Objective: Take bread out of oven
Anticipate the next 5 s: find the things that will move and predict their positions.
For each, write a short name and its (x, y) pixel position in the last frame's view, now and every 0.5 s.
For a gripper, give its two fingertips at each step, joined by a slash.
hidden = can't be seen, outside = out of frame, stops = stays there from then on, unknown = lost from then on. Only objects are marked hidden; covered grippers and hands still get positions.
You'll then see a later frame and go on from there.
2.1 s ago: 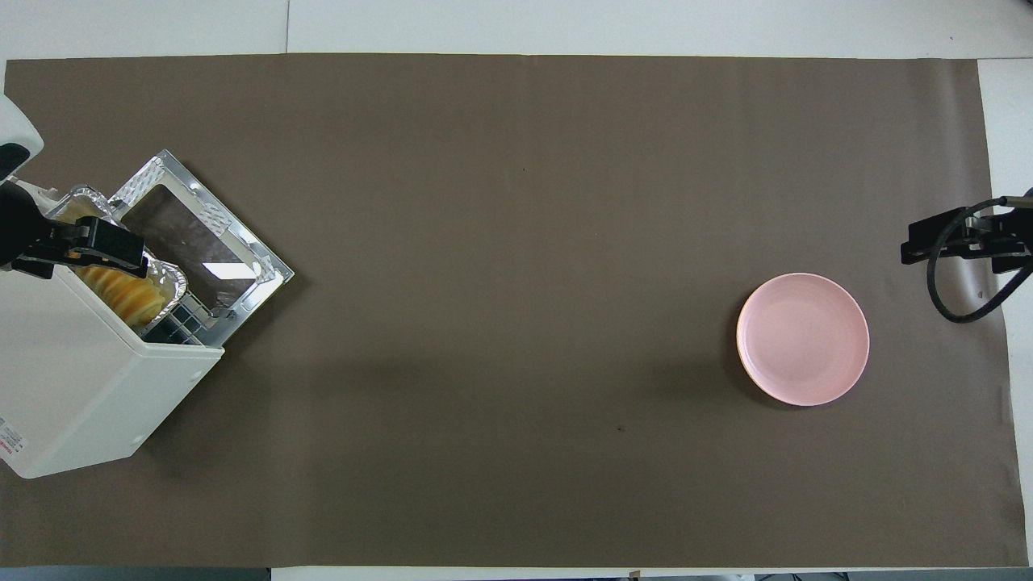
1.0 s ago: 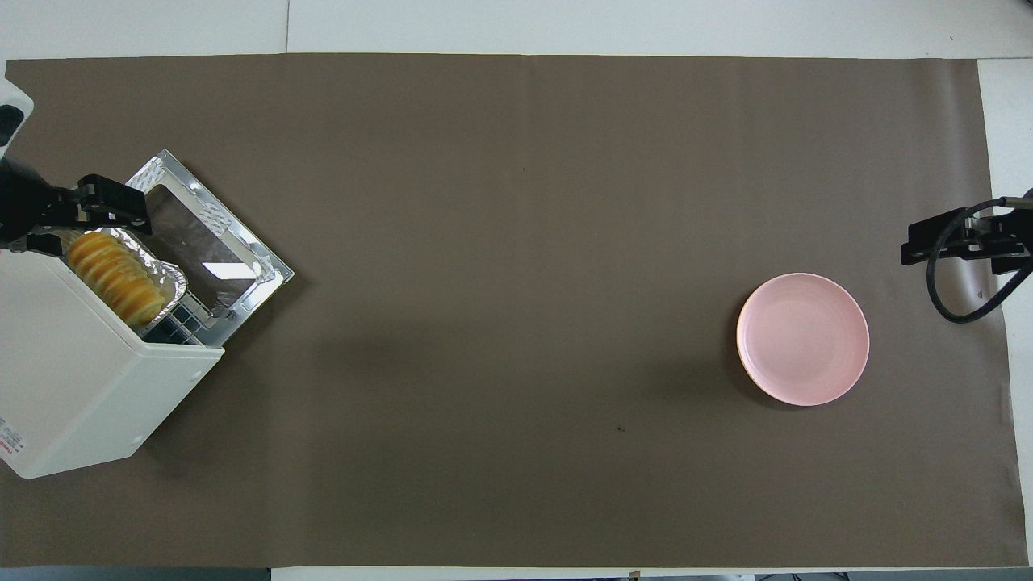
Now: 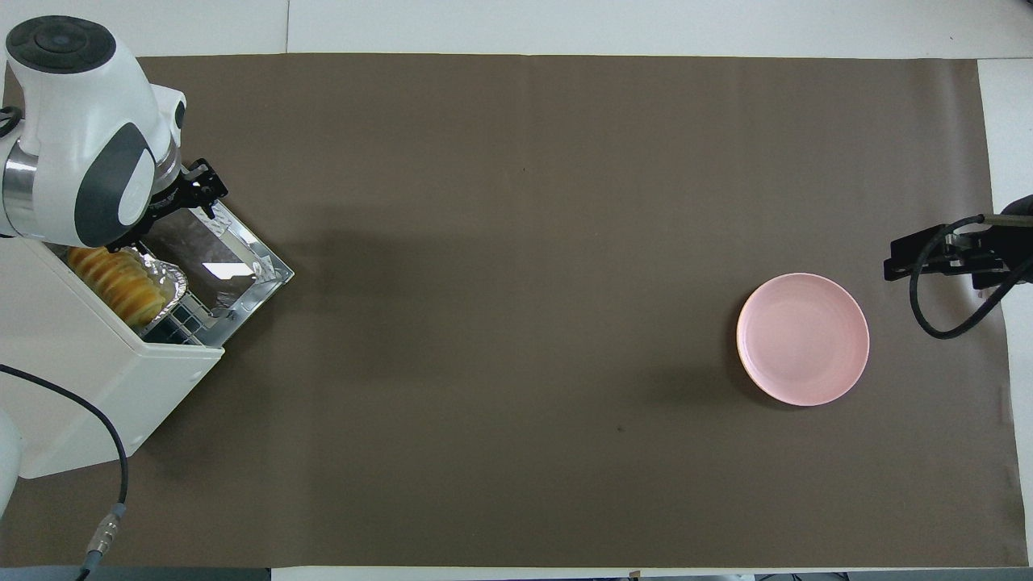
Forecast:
aluminium foil tray: (111, 268) (111, 268) (111, 268) (111, 268) (111, 268) (111, 268) (111, 268) (112, 267) (127, 262) (192, 254) (275, 243)
golden ridged bread roll: (115, 278) (115, 278) (115, 278) (115, 278) (115, 278) (115, 278) (115, 278) (115, 277) (128, 272) (201, 254) (285, 242)
robot's left gripper: (201, 213)/(138, 246) (184, 208)/(123, 242) (176, 207)/(115, 242) (178, 210)/(119, 244) (182, 216)/(125, 250) (180, 222)/(133, 251) (165, 230)/(123, 255) (149, 239)/(130, 251) (156, 242)/(155, 242) (229, 219)/(228, 219) (330, 201)/(329, 202)

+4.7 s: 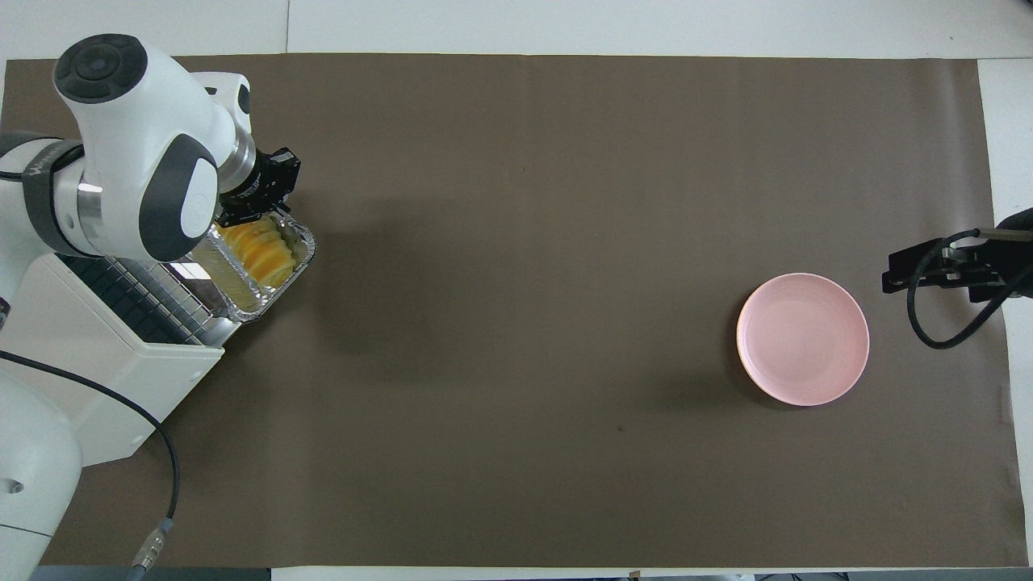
aluminium foil tray: (236, 244) (309, 243) (381, 242) (471, 268) (545, 291) (549, 300) stops
golden ridged bread roll: (247, 242) (318, 241) (390, 241) (477, 268) (547, 293) (549, 302) stops
robot's left gripper: (277, 206)/(276, 206) (373, 202)/(373, 202) (437, 193)/(436, 194) (527, 239)/(526, 239) (588, 294)/(587, 294) (588, 298)/(587, 298) (584, 294)/(583, 294) (611, 281)/(566, 289) (593, 225)/(536, 248) (485, 180)/(417, 201) (257, 121)/(183, 160)
robot's right gripper: (970, 292)/(889, 283) (982, 289)/(901, 278) (985, 295)/(905, 283) (987, 297)/(908, 284) (983, 297)/(905, 282) (984, 291)/(906, 276) (981, 283)/(903, 268) (954, 278)/(876, 266) (881, 254)/(808, 250) (780, 224)/(715, 229) (680, 230)/(620, 237)

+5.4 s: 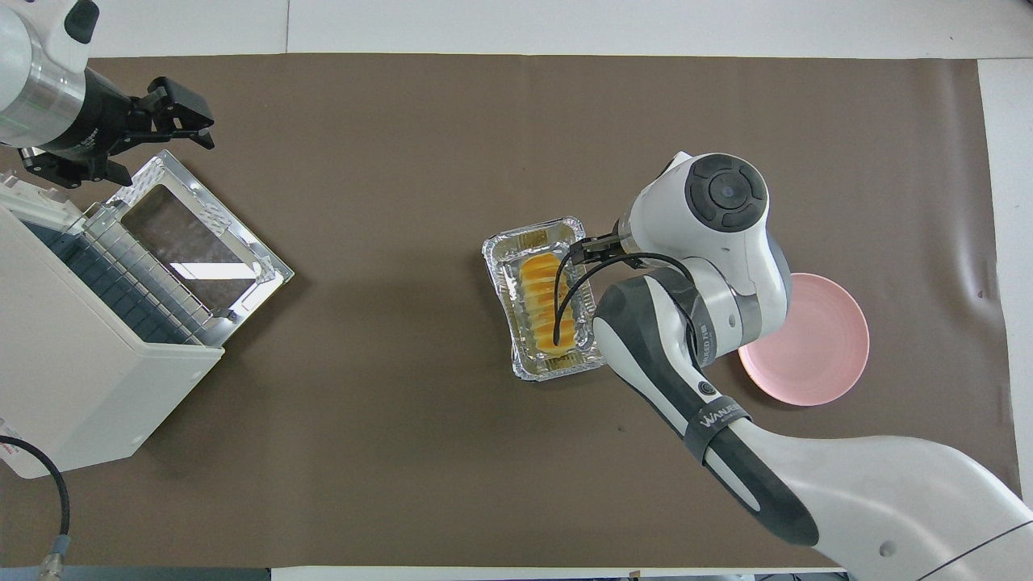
aluminium foil tray: (549, 300) (549, 300) (554, 298) (564, 296) (701, 230) (792, 177) (792, 175) (787, 189) stops
golden ridged bread roll: (547, 303) (547, 303) (556, 301) (566, 301) (696, 239) (782, 187) (782, 185) (777, 199) stops
robot's left gripper: (197, 151)/(118, 184) (160, 209)/(74, 233) (143, 255)/(54, 263) (141, 260)/(53, 263) (141, 254)/(54, 251) (142, 245)/(54, 246) stops
robot's right gripper: (641, 246)/(585, 255) (628, 258)/(574, 268) (605, 268)/(590, 270) (600, 263)/(599, 263) (723, 185)/(722, 186) (829, 136)/(828, 136) (822, 138)/(821, 138) (810, 166)/(809, 167) (832, 155)/(795, 160) (812, 157)/(756, 163) (801, 178)/(748, 183)

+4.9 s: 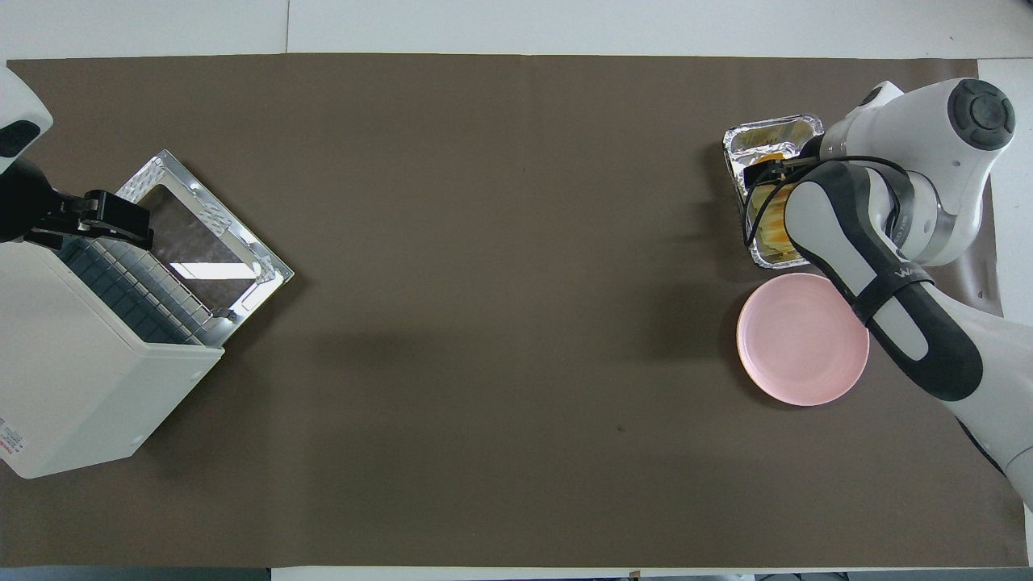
golden ridged bread roll: (776, 202) (771, 205) (767, 200) (801, 200) (814, 289) (812, 360) (812, 350) (797, 342) stops
robot's right gripper: (802, 176)/(749, 181) (791, 191)/(748, 195) (777, 188)/(765, 189) (809, 180)/(795, 181) (821, 276)/(806, 276) (820, 349)/(804, 349) (821, 334)/(806, 334) (814, 329)/(782, 330) (856, 295)/(795, 298) (956, 255)/(880, 257) outside/(957, 246)

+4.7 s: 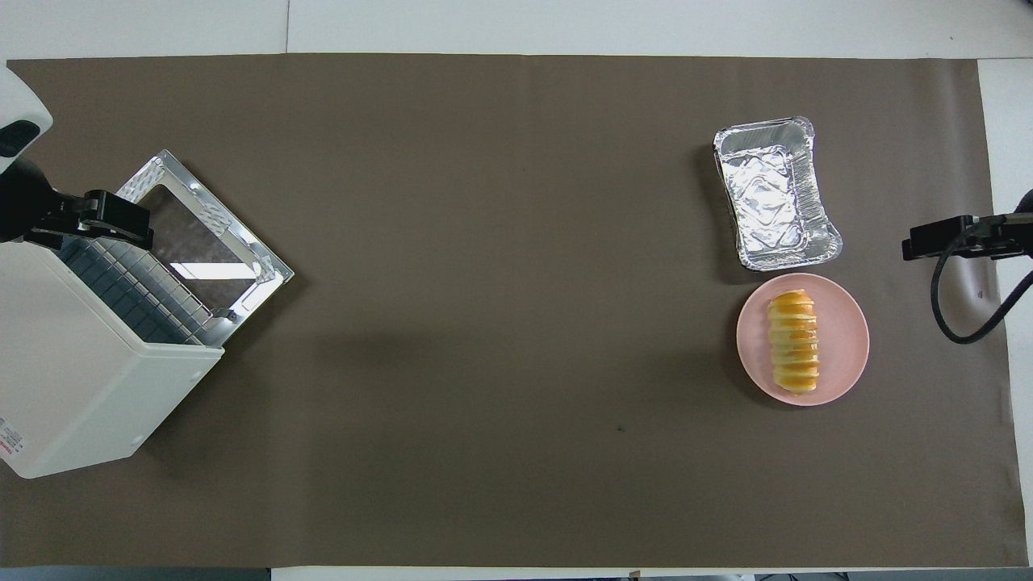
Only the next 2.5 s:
robot's right gripper: (997, 250)/(914, 250) outside/(961, 237) (1031, 234)/(941, 234) outside/(955, 243) outside/(955, 256) outside/(954, 255)

